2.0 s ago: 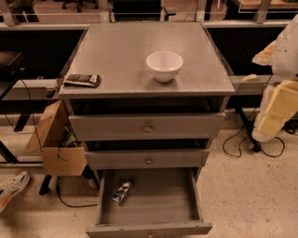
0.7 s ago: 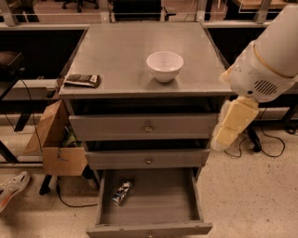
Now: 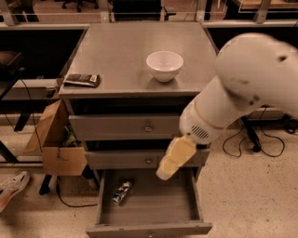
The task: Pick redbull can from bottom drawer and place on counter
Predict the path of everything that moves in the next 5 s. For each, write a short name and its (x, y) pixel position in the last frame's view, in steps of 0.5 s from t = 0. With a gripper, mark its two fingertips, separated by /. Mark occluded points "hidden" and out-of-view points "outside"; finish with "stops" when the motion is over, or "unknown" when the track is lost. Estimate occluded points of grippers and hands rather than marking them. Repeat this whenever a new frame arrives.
robot gripper: (161, 177)/(182, 122) (144, 190)/(168, 138) (137, 194)/(163, 145) (136, 196)/(162, 151) (135, 203)/(161, 164) (136, 208)/(161, 175) (142, 208)/(167, 179) (140, 210)/(164, 180) (138, 216)/(158, 180) (134, 226)/(138, 185) (133, 229)/(129, 186)

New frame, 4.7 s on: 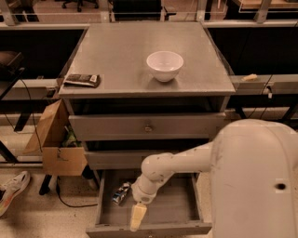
robot gripper: (133, 230)/(131, 186) (134, 229)/(128, 185) (134, 229)/(124, 185) (133, 225)/(115, 186) (131, 221)/(107, 187) (130, 219)/(101, 187) (131, 214)/(103, 183) (133, 207)/(106, 178) (134, 204)/(107, 177) (134, 204)/(107, 179) (132, 208)/(106, 184)

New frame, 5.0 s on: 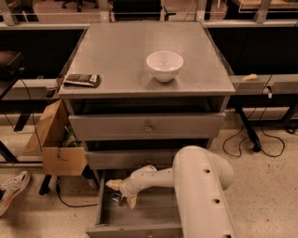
robot gripper: (132, 208)/(106, 184) (131, 207)/(105, 186) (130, 201)/(102, 185) (130, 200)/(108, 183) (129, 201)/(110, 181) (128, 202)/(110, 180) (127, 203)/(110, 180) (128, 204)/(112, 179) (129, 205)/(114, 179) (130, 205)/(116, 179) (132, 207)/(120, 178)

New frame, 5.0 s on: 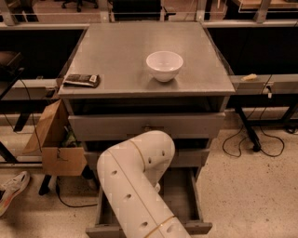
robot gripper: (132, 207)/(120, 178) (135, 208)/(125, 178) (135, 209)/(126, 178) (134, 209)/(125, 178) (133, 210)/(124, 178) (134, 210)/(126, 178) (136, 211)/(128, 178) (138, 212)/(130, 178) (137, 212)/(129, 178) (133, 213)/(128, 178) (132, 213)/(128, 178)

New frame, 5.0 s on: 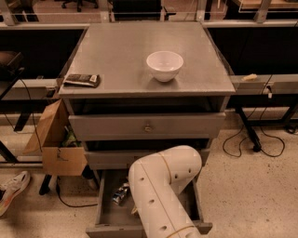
robot gripper: (132, 213)/(128, 178) (128, 211)/(126, 175) (125, 211)/(126, 175) (123, 210)/(127, 176) (121, 210)/(129, 177) (118, 211)/(129, 178) (117, 210)/(129, 178) (117, 209)/(129, 179) (115, 208)/(127, 179) (115, 208)/(126, 182) (115, 205)/(124, 184)

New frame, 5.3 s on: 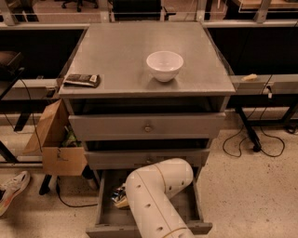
blue and silver Red Bull can: (121, 192) (122, 192) (125, 192) (128, 193) (136, 195) (146, 198) (156, 202) (161, 202) (165, 202) (164, 200) (163, 197)
robot gripper: (115, 205)/(123, 184) (116, 205)/(124, 184) (118, 205)/(127, 183) (122, 206)/(132, 183) (130, 210)/(140, 184) (140, 214)/(150, 186) (151, 219)/(160, 188) (158, 220)/(165, 187) (163, 220)/(168, 185) (162, 219)/(167, 184) (161, 216)/(167, 180)

